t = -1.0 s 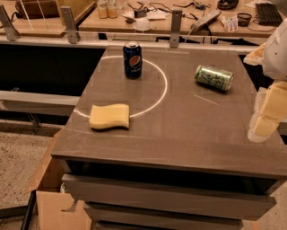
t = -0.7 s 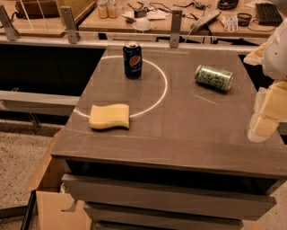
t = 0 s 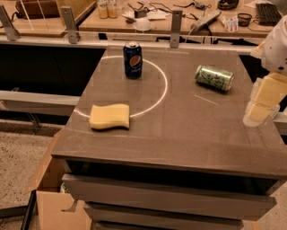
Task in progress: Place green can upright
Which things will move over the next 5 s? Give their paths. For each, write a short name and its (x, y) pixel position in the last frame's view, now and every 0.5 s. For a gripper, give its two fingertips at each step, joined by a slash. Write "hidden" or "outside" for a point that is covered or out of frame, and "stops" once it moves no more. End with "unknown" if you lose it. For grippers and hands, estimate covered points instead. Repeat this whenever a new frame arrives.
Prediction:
green soda can: (214, 78) (214, 78) (214, 78) (214, 78) (214, 78) (215, 76) (215, 68) (216, 60) (222, 44) (222, 36) (219, 28)
robot gripper: (250, 122)/(253, 97) (240, 108)/(244, 86) (230, 94)/(235, 76) (219, 84)/(225, 68) (207, 84)/(213, 68) (198, 81)/(205, 66) (197, 72)/(203, 59) (196, 64)/(202, 52) (200, 44)/(206, 33) (203, 28)/(208, 19) (205, 14)/(210, 5)

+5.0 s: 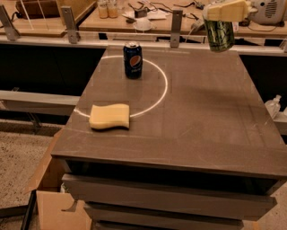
green soda can: (219, 28) (221, 32) (205, 54) (192, 69) (184, 79) (181, 83) (179, 86) (179, 88) (180, 89) (182, 90) (182, 90)
robot gripper: (205, 14)/(210, 5) (208, 20)/(214, 9) (192, 44)/(201, 27) (179, 60)/(188, 43) (173, 70)/(182, 53) (170, 74)/(179, 57) (170, 78)/(178, 61) (170, 80)/(177, 63) (170, 80)/(178, 64) (183, 90)/(196, 62) (208, 106)/(228, 60)

